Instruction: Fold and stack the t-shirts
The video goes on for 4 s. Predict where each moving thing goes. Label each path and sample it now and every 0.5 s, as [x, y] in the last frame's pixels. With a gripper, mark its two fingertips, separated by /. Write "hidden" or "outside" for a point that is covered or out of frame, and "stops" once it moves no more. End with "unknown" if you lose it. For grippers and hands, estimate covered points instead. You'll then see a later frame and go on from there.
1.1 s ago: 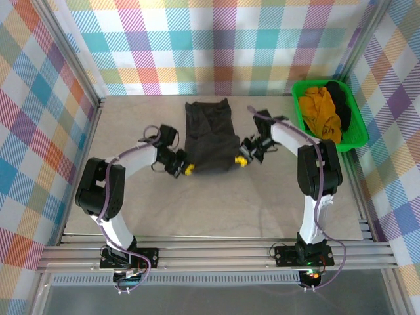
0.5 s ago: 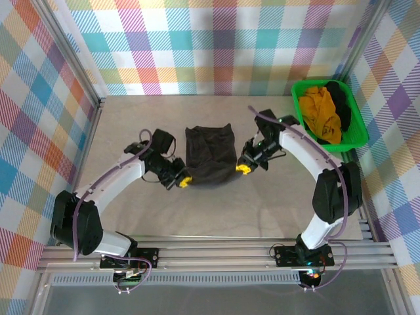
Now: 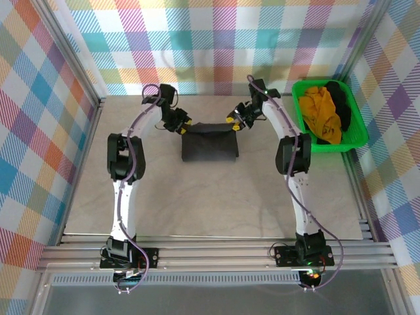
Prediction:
dark gray t-shirt: [210, 142] [210, 140] [210, 139] [178, 127] [144, 113] [138, 111] stops
robot's left gripper: [184, 130]/[188, 124] [187, 147]/[196, 130] [218, 161]/[222, 145] [191, 142]/[192, 140] [144, 126]/[145, 124] [137, 136]/[150, 120] [107, 174]/[127, 157] [114, 185]/[137, 176] [126, 164]/[147, 159]
robot's right gripper: [228, 122]/[232, 126] [237, 113]/[247, 124] [245, 135]/[254, 146] [248, 133]/[256, 144] [247, 133]/[255, 144] [251, 127]/[265, 141] [284, 153]/[307, 162] [284, 161]/[307, 165] [280, 156]/[302, 157]

